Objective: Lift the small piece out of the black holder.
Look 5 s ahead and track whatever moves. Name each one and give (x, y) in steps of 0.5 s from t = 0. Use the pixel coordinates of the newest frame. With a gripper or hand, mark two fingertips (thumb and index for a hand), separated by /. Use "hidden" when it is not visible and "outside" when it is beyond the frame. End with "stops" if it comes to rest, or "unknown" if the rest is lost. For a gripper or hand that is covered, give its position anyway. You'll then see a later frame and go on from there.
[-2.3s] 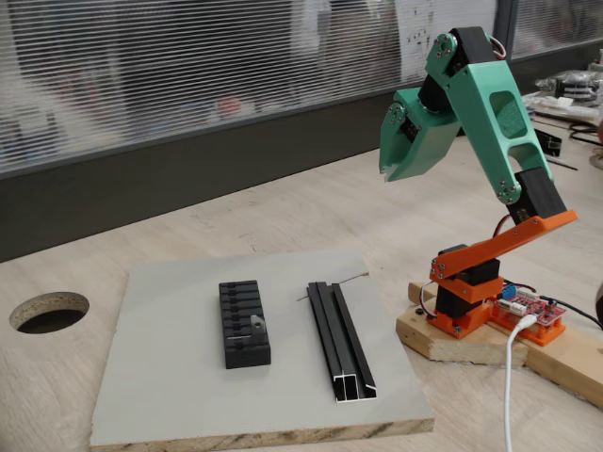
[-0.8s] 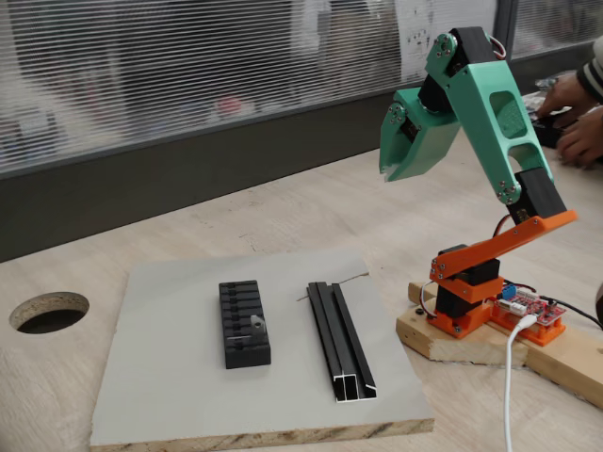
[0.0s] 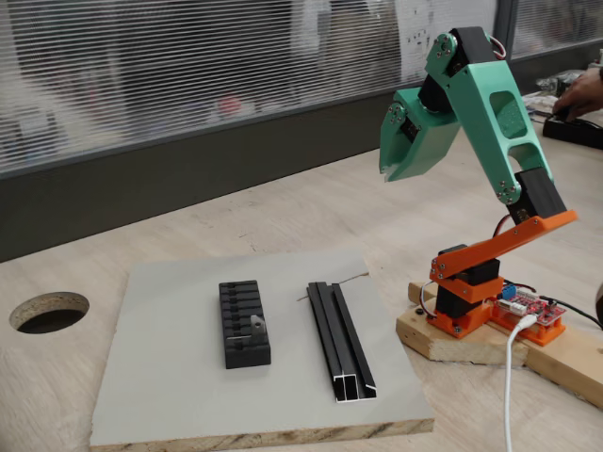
black rectangular frame: (577, 128) (575, 118) stops
human hand on the left: (568, 120)/(553, 112) (571, 109)/(557, 98) (590, 99)/(583, 91) outside outside outside outside outside outside outside outside
gripper: (413, 185)/(414, 186) (400, 191)/(400, 192) (376, 219)/(376, 220) (352, 266)/(352, 267) (318, 283)/(318, 284) (295, 292)/(292, 302) (293, 307)/(291, 323) (289, 325)/(287, 342) (288, 336)/(287, 353) (294, 347)/(293, 366) (279, 346)/(276, 364)

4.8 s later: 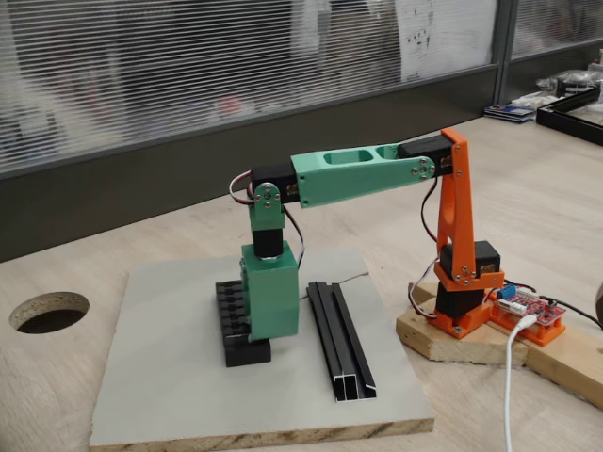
small metal bracket: (249, 330) (233, 326) (233, 326) (233, 326) (233, 326) (233, 326) (233, 324) (233, 320) (232, 319) (230, 317) (224, 299)
black slotted holder: (242, 323) (231, 319) stops
gripper: (294, 347)/(292, 366) (278, 346)/(275, 364) (271, 333)/(267, 350) (271, 331)/(267, 348) (270, 335)/(266, 352) (274, 342)/(270, 360) (274, 342)/(270, 360) (274, 332)/(274, 333) (274, 332)/(274, 333) (270, 325)/(270, 325) (263, 306)/(263, 306)

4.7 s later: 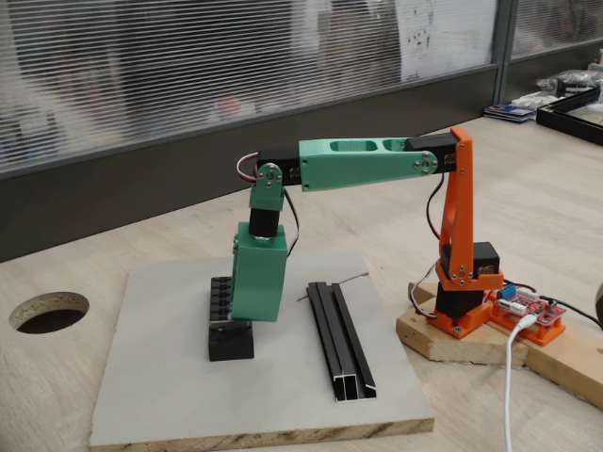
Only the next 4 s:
small metal bracket: (230, 316) (220, 288) (219, 246) (229, 198) (242, 163) (251, 145) stops
gripper: (270, 324)/(270, 324) (260, 295)/(260, 295) (258, 258)/(258, 258) (264, 216)/(264, 216) (273, 185)/(273, 185) (279, 173)/(279, 173) stops

